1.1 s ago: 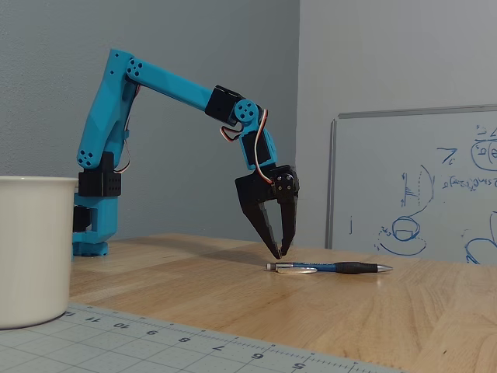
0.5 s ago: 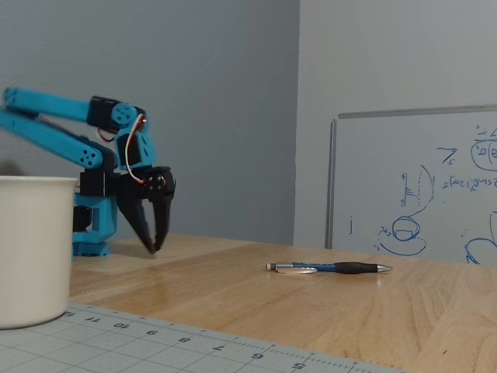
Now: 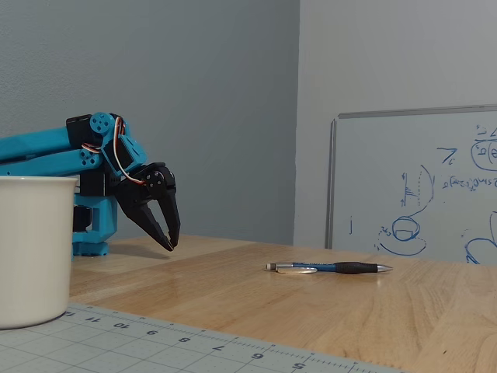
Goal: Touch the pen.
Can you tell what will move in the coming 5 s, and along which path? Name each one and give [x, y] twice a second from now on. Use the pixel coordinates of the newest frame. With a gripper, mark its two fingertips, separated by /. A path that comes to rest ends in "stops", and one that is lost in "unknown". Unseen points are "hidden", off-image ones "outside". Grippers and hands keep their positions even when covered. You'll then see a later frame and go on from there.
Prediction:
gripper: [173, 250]/[173, 250] [194, 237]/[194, 237] [223, 202]/[223, 202] [304, 206]/[304, 206] [330, 236]/[331, 236] [329, 257]/[329, 257] [327, 265]/[327, 265] stops

